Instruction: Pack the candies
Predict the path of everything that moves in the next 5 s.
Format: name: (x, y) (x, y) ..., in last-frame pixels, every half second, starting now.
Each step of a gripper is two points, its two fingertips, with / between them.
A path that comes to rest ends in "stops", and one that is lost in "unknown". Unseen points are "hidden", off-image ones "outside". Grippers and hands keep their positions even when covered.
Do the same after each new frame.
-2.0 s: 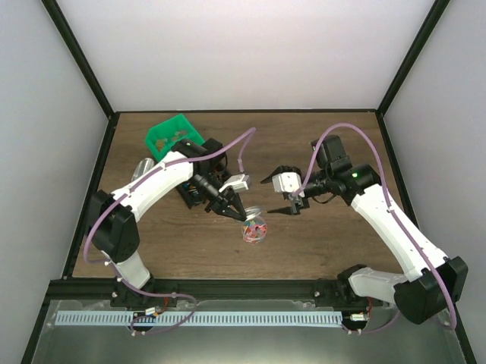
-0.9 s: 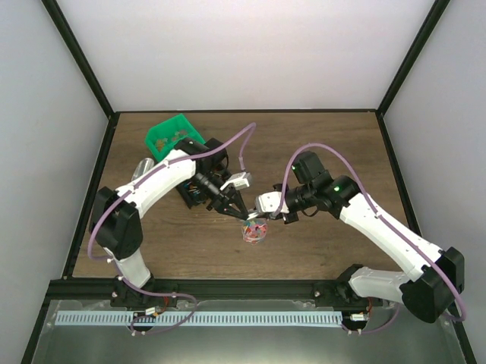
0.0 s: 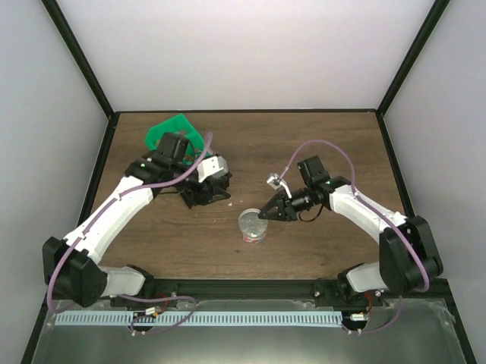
robot's left gripper: (227, 180)/(230, 197) (230, 190)/(233, 220) (230, 207)/(232, 236) (236, 219)/(237, 246) (238, 222)/(242, 241) (242, 221)/(246, 237) (243, 222)/(247, 237) (243, 223)/(247, 237) (242, 224)/(246, 238) (258, 213)/(260, 229) (257, 225)/(258, 238)
robot's right gripper: (259, 216)/(259, 214) (259, 222)/(260, 221) (258, 217)/(259, 217) (260, 216)/(261, 217) (260, 215)/(261, 216) (259, 214)/(261, 215) (260, 208)/(265, 209) (263, 210)/(267, 209) (262, 213)/(267, 212) (269, 201)/(274, 200) (275, 202)/(280, 201)

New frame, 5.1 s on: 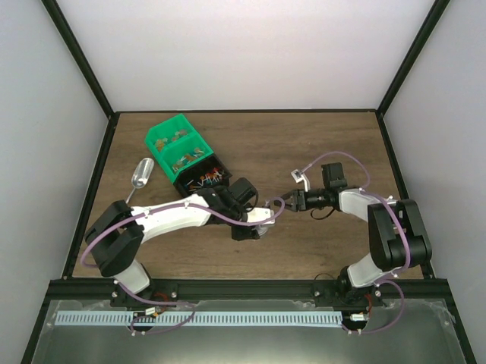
silver jar lid: (257, 224) (254, 222) (246, 221) (234, 216) (233, 215) (233, 215) (230, 215) (229, 214) (229, 214) (230, 219) (229, 219)
glass jar of colorful candies: (256, 228) (254, 227) (246, 226) (235, 221) (234, 220) (234, 220) (231, 220) (230, 218) (230, 218) (231, 223) (230, 223)
robot's left gripper: (257, 224)/(258, 238) (235, 186)/(242, 207) (219, 180)/(231, 203) (204, 164)/(222, 183) (208, 160)/(223, 180) (207, 169)/(221, 191) (204, 183)/(217, 206) (200, 196)/(210, 221) (211, 205)/(219, 232) (218, 204)/(225, 231) (214, 205)/(222, 230)
robot's right gripper: (275, 203)/(280, 202) (269, 219)/(273, 219) (258, 232)/(262, 233) (244, 224)/(248, 218) (250, 225)/(258, 206) (241, 239)/(248, 217) (232, 235)/(241, 212) (226, 231)/(235, 208) (226, 230)/(234, 209) (227, 235)/(234, 214) (227, 236)/(233, 215)

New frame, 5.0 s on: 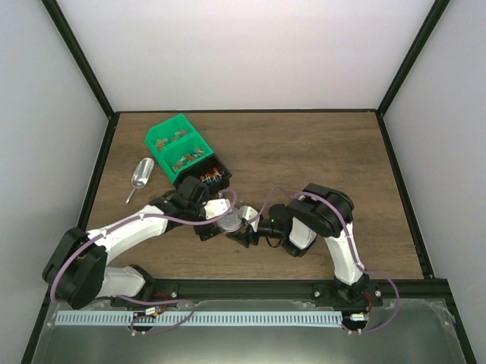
silver jar lid: (229, 219) (226, 223) (226, 223) (227, 222) (226, 222) (229, 217) (230, 216) (229, 218) (226, 216) (229, 211) (231, 209)
robot's left gripper: (215, 205)/(223, 231) (211, 209)/(217, 235) (218, 210)/(225, 236) (209, 209)/(217, 232) (219, 214)/(226, 241) (222, 208)/(232, 232) (224, 207)/(231, 230) (228, 207)/(228, 231) (219, 201)/(223, 229) (222, 198)/(232, 222) (223, 197)/(235, 219)
robot's right gripper: (227, 236)/(233, 215) (226, 240)/(230, 219) (226, 240)/(230, 219) (226, 239)/(231, 218) (225, 238)/(231, 217) (225, 233)/(232, 214) (225, 233)/(232, 213) (226, 235)/(234, 215) (224, 233)/(231, 214) (223, 226)/(233, 208) (223, 225)/(234, 207)

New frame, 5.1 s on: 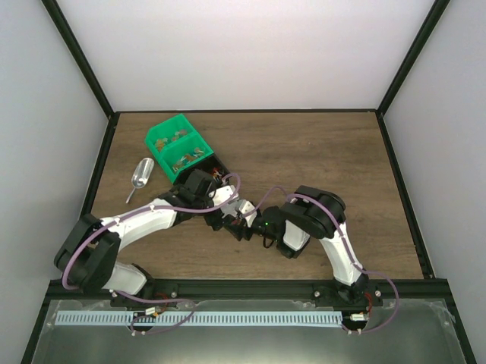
silver jar lid: (232, 209) (232, 209) (226, 216) (224, 215) (223, 211) (226, 209) (224, 210) (222, 213) (222, 211) stops
robot's left gripper: (223, 197)/(234, 219) (224, 199)/(234, 220) (227, 204)/(224, 228) (213, 200)/(216, 228) (217, 197)/(228, 222) (220, 198)/(230, 219) (224, 201)/(225, 223) (214, 192)/(220, 219) (213, 201)/(224, 225) (217, 202)/(227, 224) (218, 200)/(229, 222)

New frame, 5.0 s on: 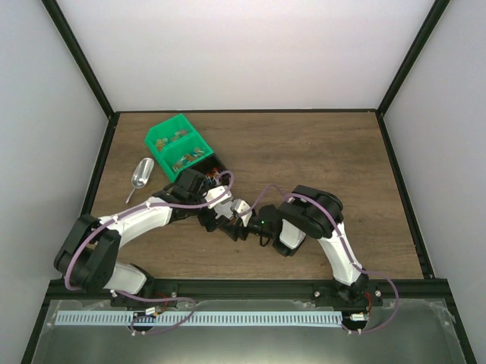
robot's left gripper: (218, 200)/(229, 222) (221, 202)/(227, 225) (223, 206)/(223, 230) (218, 206)/(221, 234) (213, 200)/(224, 224) (213, 200)/(226, 222) (215, 199)/(228, 221) (217, 200)/(226, 222) (224, 205)/(222, 228) (214, 199)/(218, 227) (213, 195)/(226, 218)

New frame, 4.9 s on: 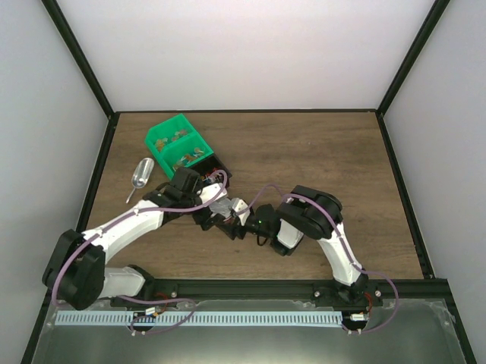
robot's left gripper: (212, 195)/(225, 219) (216, 195)/(229, 217) (218, 198)/(229, 219) (223, 205)/(223, 228) (214, 201)/(218, 229) (212, 199)/(225, 222) (215, 198)/(228, 218) (220, 202)/(224, 226) (219, 205)/(217, 231) (209, 202)/(219, 227) (213, 199)/(226, 219)

